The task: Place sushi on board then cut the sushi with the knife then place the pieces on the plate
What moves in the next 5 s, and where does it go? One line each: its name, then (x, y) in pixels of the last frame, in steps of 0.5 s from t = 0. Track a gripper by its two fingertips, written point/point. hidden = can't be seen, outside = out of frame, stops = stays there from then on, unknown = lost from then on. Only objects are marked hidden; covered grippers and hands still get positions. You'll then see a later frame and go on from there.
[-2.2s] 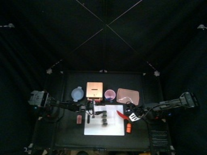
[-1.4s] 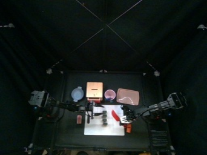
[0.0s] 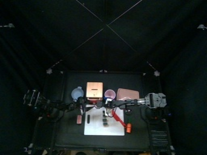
sushi piece with green filling: (104, 113) (104, 113) (105, 113) (105, 112) (112, 111) (120, 105) (123, 97) (121, 96) stops
right gripper: (105, 115)/(106, 110) (104, 115)/(105, 110) (104, 114)/(104, 110) (105, 114)/(105, 110) (112, 113)/(112, 110) (119, 107)/(120, 104) (122, 98)/(124, 95) (120, 98)/(123, 94) (115, 116)/(117, 111) (107, 122)/(107, 117) (105, 120)/(105, 114)

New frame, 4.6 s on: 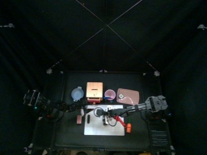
sushi piece with green filling: (105, 116) (105, 116) (105, 116) (105, 116) (116, 108) (122, 99) (125, 95) stops
right gripper: (105, 122)/(106, 117) (104, 119)/(105, 114) (105, 119)/(105, 114) (105, 118)/(105, 114) (115, 109)/(117, 106) (121, 100)/(123, 97) (123, 97)/(126, 93) (117, 110)/(120, 105) (109, 120)/(109, 115) (106, 123)/(106, 117) (105, 123)/(105, 119)

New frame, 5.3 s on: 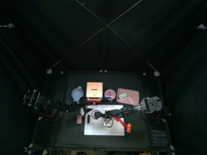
sushi piece with red filling: (105, 121) (109, 117) (124, 103) (129, 98) stops
dark-wrapped sushi piece: (105, 125) (105, 125) (105, 125) (105, 125) (105, 125) (105, 125) (105, 125) (105, 125) (110, 120) (120, 111) (133, 102)
right gripper: (105, 123)/(105, 119) (109, 119)/(110, 115) (123, 105)/(125, 102) (128, 100)/(130, 96) (125, 103)/(128, 99) (118, 113)/(120, 108) (109, 124)/(109, 118) (105, 127)/(105, 123) (110, 121)/(111, 118) (119, 113)/(121, 109) (132, 104)/(134, 100)

